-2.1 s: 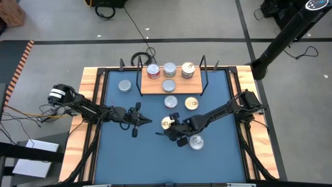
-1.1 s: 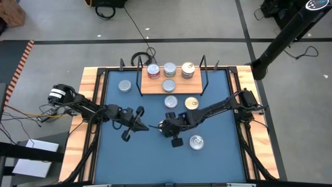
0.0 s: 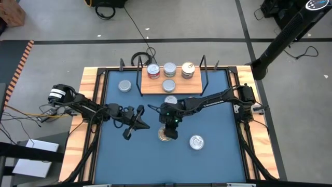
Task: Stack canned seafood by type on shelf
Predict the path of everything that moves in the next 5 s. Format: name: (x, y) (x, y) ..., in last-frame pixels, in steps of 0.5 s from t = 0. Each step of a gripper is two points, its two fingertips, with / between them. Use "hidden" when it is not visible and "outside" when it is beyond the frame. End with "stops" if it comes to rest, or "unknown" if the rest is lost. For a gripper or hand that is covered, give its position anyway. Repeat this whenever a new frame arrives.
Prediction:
gold-lid can with blue label: (164, 134) (164, 134) (164, 134) (164, 134) (168, 129) (168, 125) (169, 117) (168, 119) (166, 121) stops
robot's right gripper: (164, 134)/(164, 134) (168, 137)/(168, 134) (172, 140)/(170, 137) (172, 138)/(171, 136) (172, 136)/(172, 136) (168, 126)/(168, 126) (169, 119)/(169, 119) (167, 117)/(167, 117) (168, 118)/(168, 118) (170, 131)/(168, 127) (171, 130)/(170, 127)

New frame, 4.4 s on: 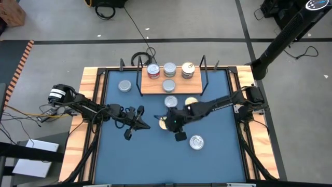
gold-lid can with blue label: (165, 123) (165, 123) (165, 123) (165, 124) (164, 129) (164, 132) (164, 130) (165, 127) (166, 125) stops
robot's right gripper: (169, 130)/(168, 126) (172, 130)/(171, 127) (170, 130)/(169, 127) (170, 130)/(169, 127) (170, 129)/(170, 129) (164, 130)/(164, 130) (164, 128)/(164, 128) (166, 128)/(166, 128) (165, 122)/(165, 122) (165, 118)/(167, 114) (166, 125)/(168, 114)

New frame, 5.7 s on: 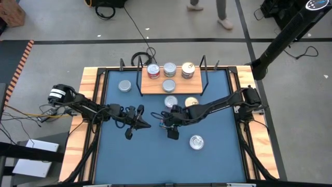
gold-lid can with blue label: (166, 124) (166, 123) hidden (183, 93) (189, 87) (190, 86) stops
robot's right gripper: (166, 129)/(168, 119) (167, 129)/(168, 121) (171, 120)/(172, 113) (185, 99)/(185, 93) (189, 92)/(189, 87) (190, 93)/(191, 84) (188, 92)/(190, 84) (187, 91)/(189, 82) (187, 108)/(188, 102) (198, 137)/(198, 137) (207, 146)/(207, 146)

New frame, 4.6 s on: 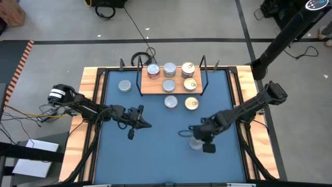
silver pull-tab can: (196, 142) (196, 142) (184, 139) (180, 139) (176, 140) (173, 140) stops
robot's left gripper: (151, 126)/(151, 126) (151, 127)/(151, 127) (152, 125)/(152, 126) (156, 126)/(156, 126) (162, 121)/(162, 121) (166, 117)/(166, 117) (165, 112)/(165, 112) (165, 108)/(165, 109) (169, 107)/(168, 109) stops
robot's right gripper: (202, 141)/(202, 141) (205, 146)/(205, 146) (193, 140)/(193, 140) (182, 135)/(182, 135) (184, 135)/(184, 135) stops

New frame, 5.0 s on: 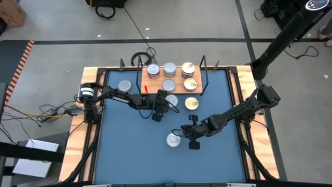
red can with silver lid: (171, 101) (167, 103) (165, 103) stops
robot's left gripper: (168, 106)/(167, 108) (165, 112)/(165, 112) (166, 116)/(166, 116) (168, 121)/(168, 121) (161, 118)/(161, 118) (159, 114)/(160, 116) (159, 112)/(160, 116) (159, 112)/(160, 116) (157, 108)/(159, 112) (155, 103)/(161, 111) (160, 102)/(165, 110)
robot's right gripper: (185, 134)/(185, 134) (185, 134)/(185, 134) (186, 135)/(186, 135) (181, 131)/(181, 130) (173, 116)/(173, 116) (167, 112)/(167, 112) (168, 112)/(169, 112) (168, 108)/(168, 108) (166, 110)/(166, 110) stops

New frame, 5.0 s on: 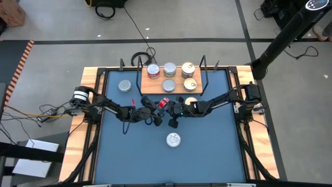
red can with silver lid: (163, 103) (160, 101) (157, 103) (158, 102) (159, 103) (159, 103) (159, 103) (160, 106) (158, 104) (155, 93) (153, 86)
robot's left gripper: (160, 102)/(165, 110) (161, 103)/(163, 107) (158, 104)/(159, 106) (157, 106)/(158, 111) (157, 106)/(157, 110) (157, 106)/(157, 110) (159, 107)/(159, 107) (162, 111)/(162, 111) (159, 112)/(159, 112) (158, 96)/(158, 96) (155, 88)/(155, 88)
robot's right gripper: (166, 112)/(166, 111) (166, 112)/(166, 112) (167, 113)/(167, 112) (166, 113)/(166, 112) (166, 113)/(166, 112) (166, 113)/(166, 112) (166, 113)/(166, 112) (166, 115)/(166, 115) (167, 119)/(167, 119) stops

